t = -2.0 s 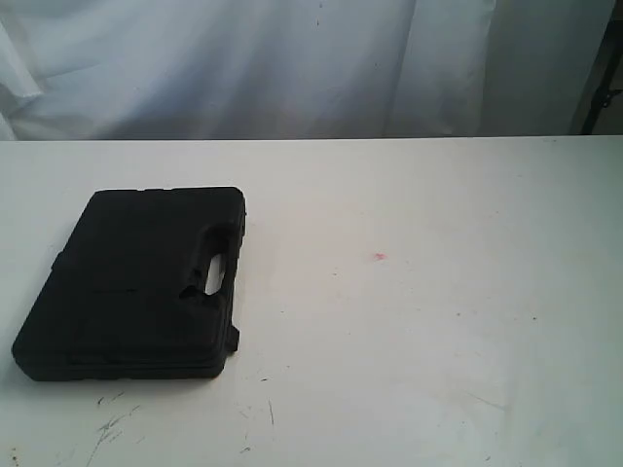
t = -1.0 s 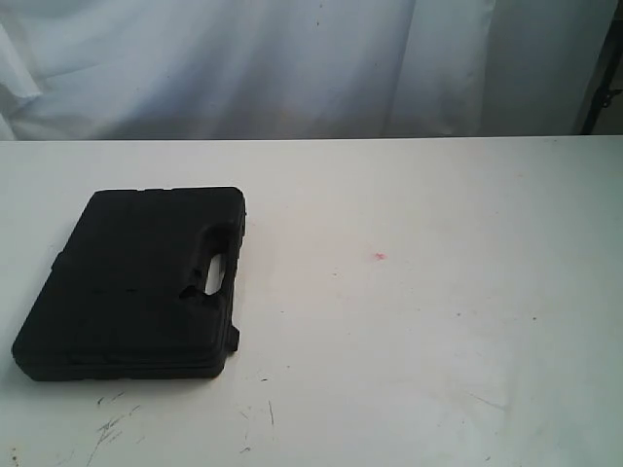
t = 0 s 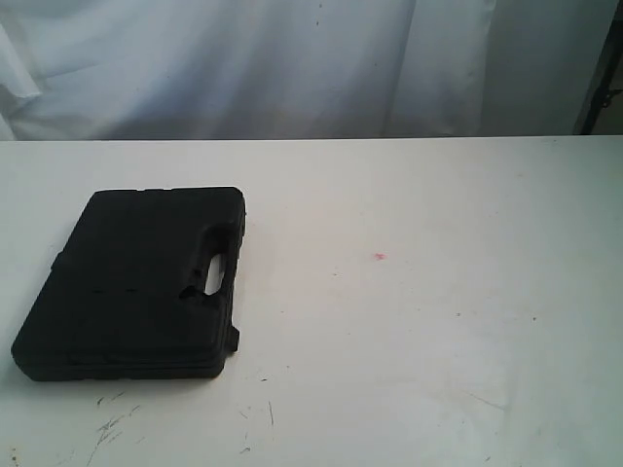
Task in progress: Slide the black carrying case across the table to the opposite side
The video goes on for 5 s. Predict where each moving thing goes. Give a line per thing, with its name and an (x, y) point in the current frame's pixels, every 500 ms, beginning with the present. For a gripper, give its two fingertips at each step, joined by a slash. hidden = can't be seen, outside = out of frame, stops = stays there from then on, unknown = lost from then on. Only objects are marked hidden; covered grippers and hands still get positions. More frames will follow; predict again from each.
black carrying case: (135, 285) (135, 285) (135, 285) (135, 285) (135, 285) (135, 285) (135, 285) (136, 285) (144, 284) (160, 284) (201, 286)
left gripper: outside outside outside (99, 233)/(122, 233) (143, 242)/(168, 244) (203, 257)/(232, 261) (208, 278)/(243, 280) (219, 282)/(239, 282) (226, 282)/(246, 282) (241, 283)/(262, 282) (281, 283)/(300, 279)

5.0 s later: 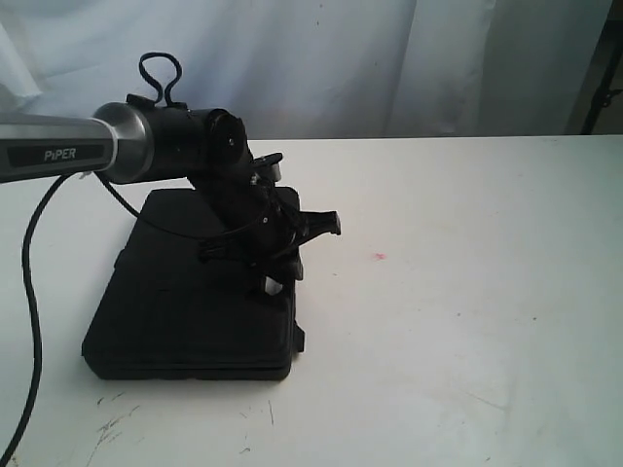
black carrying case: (201, 286) (233, 287) (267, 285) (291, 284) (298, 279) (295, 270) stops
left gripper: (281, 283)/(300, 279) (313, 285)/(332, 280) (345, 283)/(363, 278) (368, 281)/(386, 276) (373, 265)/(399, 258) (366, 235)/(412, 223) (326, 167)/(364, 169) (251, 161)/(282, 161) (131, 206)/(165, 205) (15, 255)/(49, 253) outside

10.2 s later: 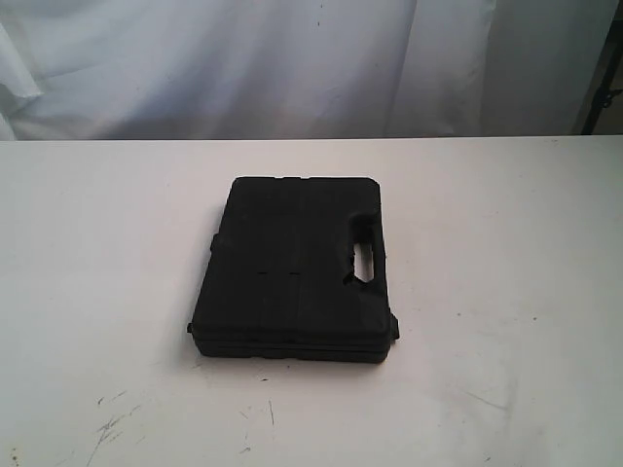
black carrying case: (295, 270) (295, 270) (295, 270) (295, 270) (295, 270) (308, 273) (365, 274) (432, 267) (469, 259) stops
right gripper: outside outside (393, 235)/(411, 238) (375, 240)/(404, 245) (367, 257)/(391, 263) (383, 270)/(398, 274) (439, 271)/(453, 275) (500, 265)/(516, 269) (534, 256)/(550, 259) (535, 254)/(552, 257) (532, 244)/(561, 247)

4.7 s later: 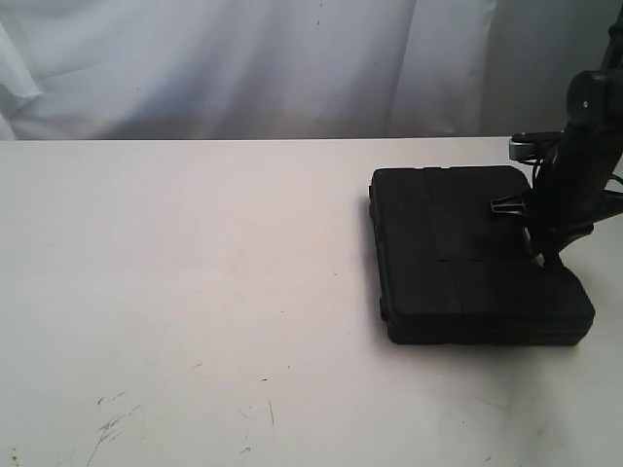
right gripper: (535, 254)/(552, 257) (530, 239)/(565, 242) (549, 167)/(568, 171) outside outside outside outside outside outside outside outside

